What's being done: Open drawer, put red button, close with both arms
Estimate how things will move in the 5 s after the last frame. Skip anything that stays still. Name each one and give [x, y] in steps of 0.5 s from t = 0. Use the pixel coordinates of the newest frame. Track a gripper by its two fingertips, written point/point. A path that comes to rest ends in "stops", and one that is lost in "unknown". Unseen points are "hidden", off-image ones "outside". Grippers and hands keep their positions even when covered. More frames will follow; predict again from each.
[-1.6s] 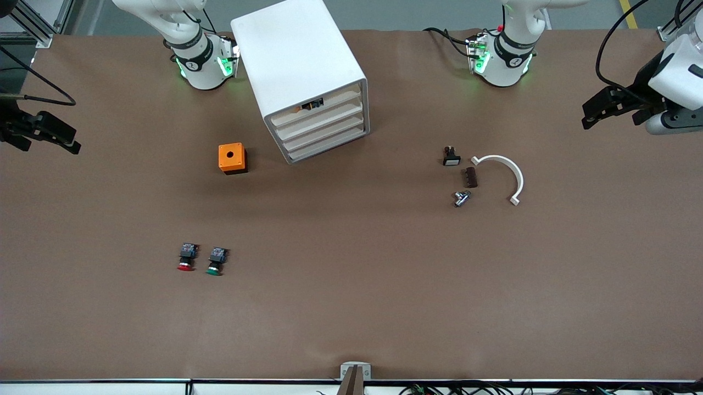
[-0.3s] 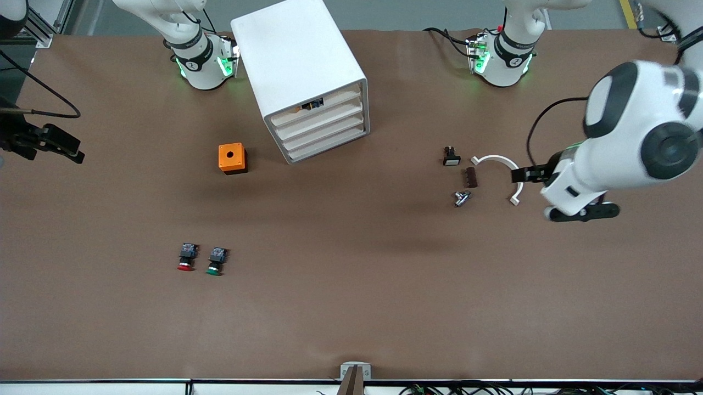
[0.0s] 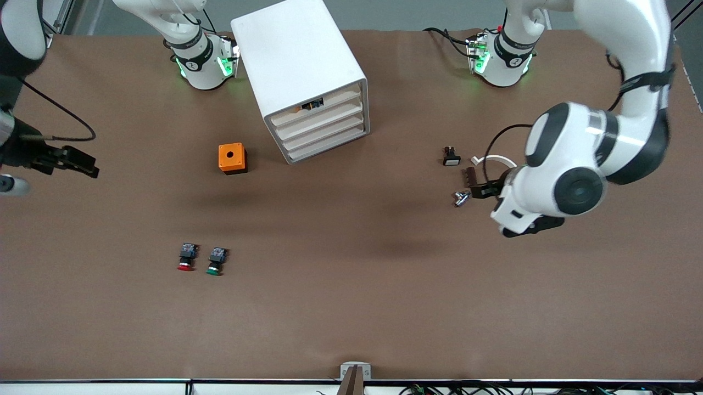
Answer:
red push button: [188, 257] [188, 257] [188, 257] [188, 257] [188, 257] [188, 257] [186, 257] [181, 254] [171, 238] [196, 211] [241, 185]
white cabinet drawer: [308, 95] [308, 95] [308, 95] [308, 95] [308, 95] [308, 95] [314, 107] [323, 127] [331, 142] stops
robot's left gripper: [478, 188]/[513, 179] [423, 189]/[449, 169] [384, 173]/[396, 146] [354, 157]/[353, 135] [335, 138]/[329, 123] [327, 125]/[323, 118] [325, 123]/[323, 120] [346, 162]/[345, 159] [350, 176]/[350, 167] [377, 203]/[376, 179] [432, 220]/[431, 189]
robot's right gripper: [55, 171]/[97, 174] [93, 202]/[130, 204] [133, 225]/[163, 228] [165, 240]/[192, 243] [174, 246]/[200, 249] [177, 247]/[199, 250] [182, 249]/[193, 250] [177, 248]/[188, 250] [172, 224]/[184, 228] [199, 197]/[210, 205] [249, 169]/[259, 180]

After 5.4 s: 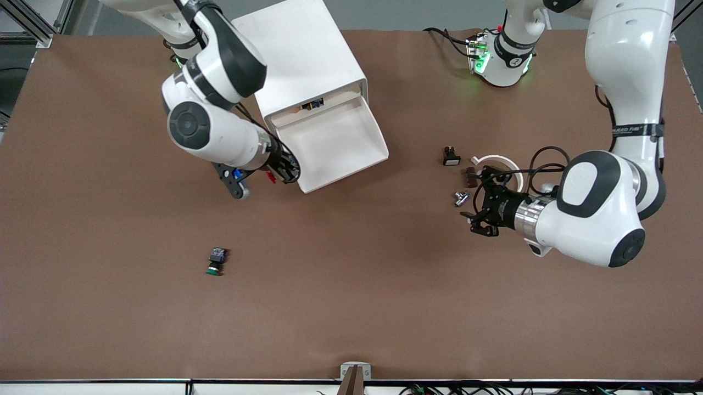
red push button: [281, 169] [309, 162] [323, 164] [330, 167] [332, 168] [331, 166] [325, 158] [320, 149] [310, 124] stops
white cabinet drawer: [331, 142] [331, 142] [331, 142] [331, 142] [331, 142] [330, 140] [325, 131] [320, 123] [309, 99] stops
robot's left gripper: [462, 211]/[469, 176] [467, 197]/[487, 166] [446, 192]/[475, 172] [417, 191]/[450, 179] [406, 190]/[440, 186] [361, 195]/[393, 194] [344, 188]/[373, 178] [334, 163]/[362, 153] [319, 138]/[346, 129] [316, 134]/[343, 125] [370, 184]/[401, 168]
robot's right gripper: [287, 156]/[295, 168] [318, 151]/[324, 162] [331, 154]/[336, 166] [336, 157]/[341, 170] [319, 159]/[332, 186] [243, 180]/[271, 200] [154, 200]/[190, 212] [62, 202]/[103, 208] [19, 187]/[64, 191] [20, 174]/[64, 178] [13, 168]/[58, 169]

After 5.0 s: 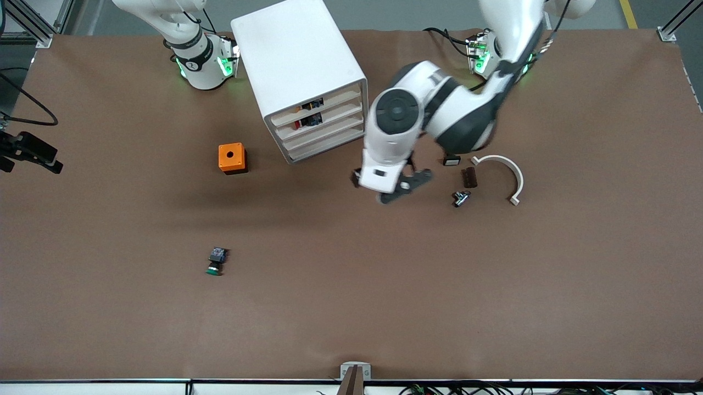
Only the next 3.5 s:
robot's left gripper: [366, 182]/[396, 166] [473, 192]/[511, 176] [566, 171]/[611, 160] [598, 145]/[645, 138] [594, 131]/[639, 124] [587, 132]/[632, 126] [575, 143]/[619, 139] [582, 143]/[627, 138]
robot's right gripper: [14, 168]/[59, 170] [21, 164]/[67, 161] [28, 163]/[74, 161] stops

